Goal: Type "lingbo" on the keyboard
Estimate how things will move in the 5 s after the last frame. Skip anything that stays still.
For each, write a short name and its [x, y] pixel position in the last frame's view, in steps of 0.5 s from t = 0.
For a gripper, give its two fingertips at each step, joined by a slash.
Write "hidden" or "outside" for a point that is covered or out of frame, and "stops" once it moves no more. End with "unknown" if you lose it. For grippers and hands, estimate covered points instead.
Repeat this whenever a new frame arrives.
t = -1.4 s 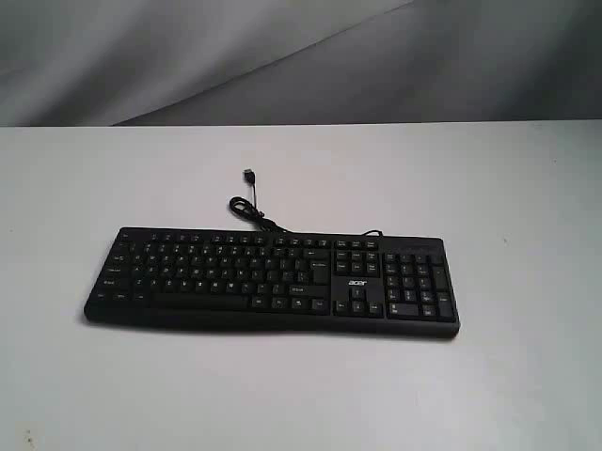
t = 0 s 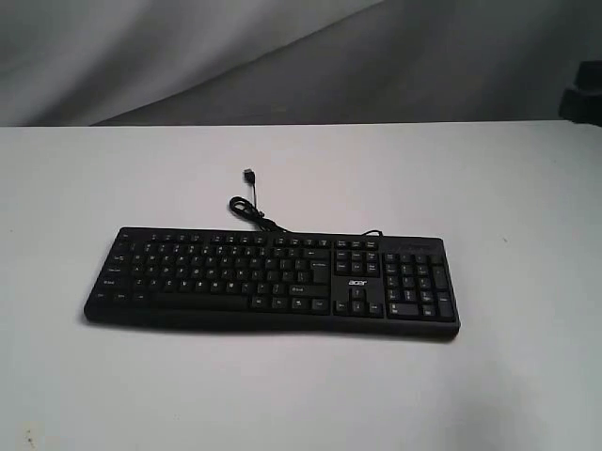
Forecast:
robot's right gripper: [592, 71]/[592, 71] [423, 113]/[423, 113] [245, 261]/[245, 261] [238, 258]/[238, 258] [244, 267]/[244, 267] [251, 273]/[251, 273] [251, 274]/[251, 274] [234, 245]/[234, 245] [235, 257]/[235, 257] [233, 261]/[233, 261] [205, 281]/[205, 281]

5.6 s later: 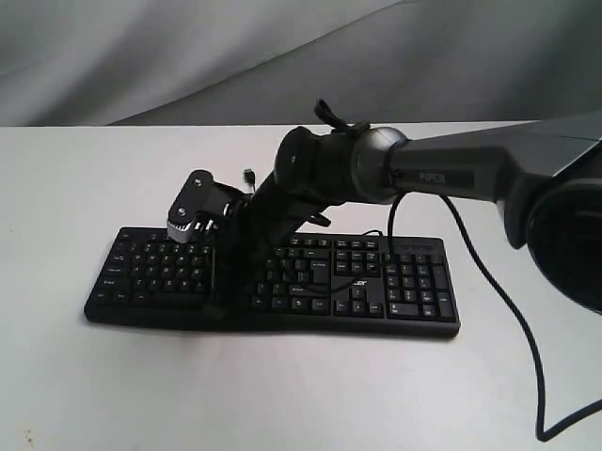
robot's right gripper: [208, 286]/[208, 286] [187, 260]/[187, 260] [189, 269]/[189, 269] [189, 271]/[189, 271] [192, 277]/[192, 277] [193, 279]/[193, 279] [194, 284]/[194, 284] [228, 251]/[228, 251] [247, 252]/[247, 252] [246, 256]/[246, 256] [244, 244]/[244, 244]

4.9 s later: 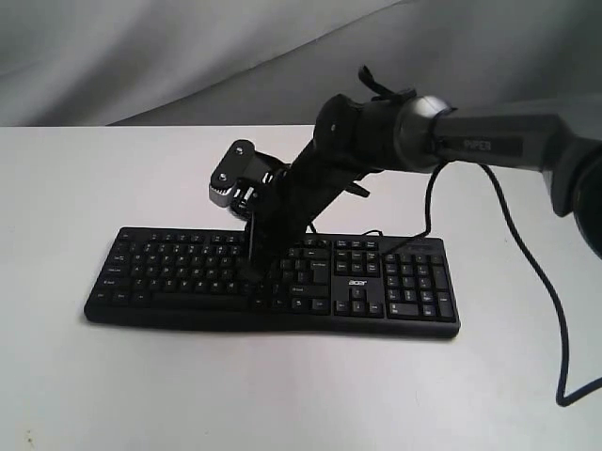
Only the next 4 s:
robot's right gripper: [246, 252]/[246, 252] [253, 139]/[253, 139] outside outside outside outside outside outside outside

